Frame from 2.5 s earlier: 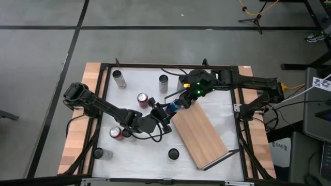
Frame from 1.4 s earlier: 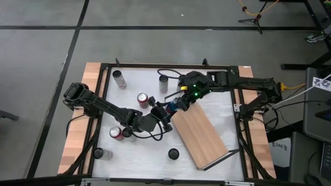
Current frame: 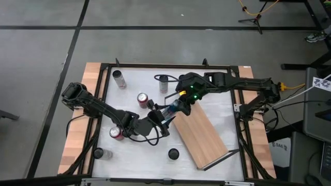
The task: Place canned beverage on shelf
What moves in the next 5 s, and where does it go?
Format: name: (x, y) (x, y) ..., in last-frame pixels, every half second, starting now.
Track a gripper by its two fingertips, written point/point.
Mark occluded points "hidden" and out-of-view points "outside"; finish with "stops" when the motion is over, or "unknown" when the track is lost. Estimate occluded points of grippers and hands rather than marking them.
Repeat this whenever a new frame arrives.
slim blue can: (170, 111) (171, 110) (171, 109) (173, 104) stops
robot's left gripper: (170, 106)/(175, 116) (167, 109)/(171, 119) (156, 112)/(159, 122) stops
robot's right gripper: (174, 109)/(176, 103) (175, 110)/(177, 103) (175, 109)/(176, 102) (175, 103)/(176, 95) (177, 105)/(178, 97) (175, 107)/(176, 99) stops

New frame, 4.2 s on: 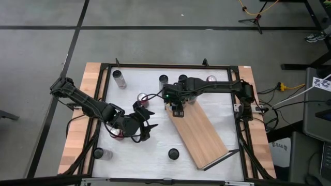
robot's left gripper: (155, 114)/(158, 124) (155, 114)/(158, 124) (155, 114)/(158, 124) (155, 114)/(158, 124) (155, 112)/(158, 122) (157, 110)/(160, 119) (158, 105)/(160, 115) (158, 101)/(161, 110) (158, 100)/(161, 109) (158, 97)/(161, 106) (158, 97)/(161, 106)
robot's right gripper: (174, 108)/(174, 100) (174, 110)/(174, 99) (174, 110)/(174, 99) (173, 106)/(174, 94) (179, 97)/(181, 84) (198, 82)/(204, 69) (210, 87)/(216, 75) (218, 89)/(224, 77) (215, 84)/(222, 73) (211, 82)/(214, 71) (211, 82)/(213, 72)

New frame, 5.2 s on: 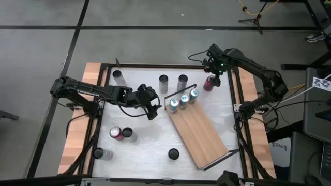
robot's right gripper: (210, 82)/(212, 73) (210, 83)/(211, 74) (209, 84)/(211, 75) (210, 84)/(211, 75) (210, 87)/(212, 78) (209, 85)/(212, 78) (209, 82)/(216, 79) stops

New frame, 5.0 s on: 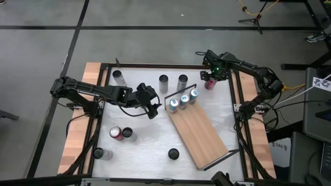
robot's right gripper: (207, 81)/(216, 81) (207, 81)/(216, 81) (207, 81)/(216, 81) (206, 81)/(217, 81) (204, 81)/(215, 81) (204, 78)/(215, 78) (205, 74)/(214, 69) (208, 78)/(210, 68) (210, 82)/(210, 72) (209, 85)/(208, 75) (209, 85)/(208, 75)

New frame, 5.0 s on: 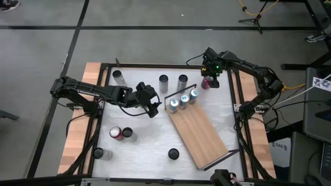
red soda can: (207, 82) (207, 82) (210, 85) (212, 89) (211, 97) (205, 106) (201, 107) (199, 108) stops
robot's right gripper: (209, 85)/(208, 75) (207, 83)/(209, 76) (207, 84)/(211, 78) (213, 86)/(218, 80) (211, 100)/(215, 92) (204, 108)/(207, 99) (200, 110)/(203, 101) (199, 111)/(202, 101) (199, 112)/(203, 102) (199, 108)/(202, 97) (199, 108)/(202, 97)

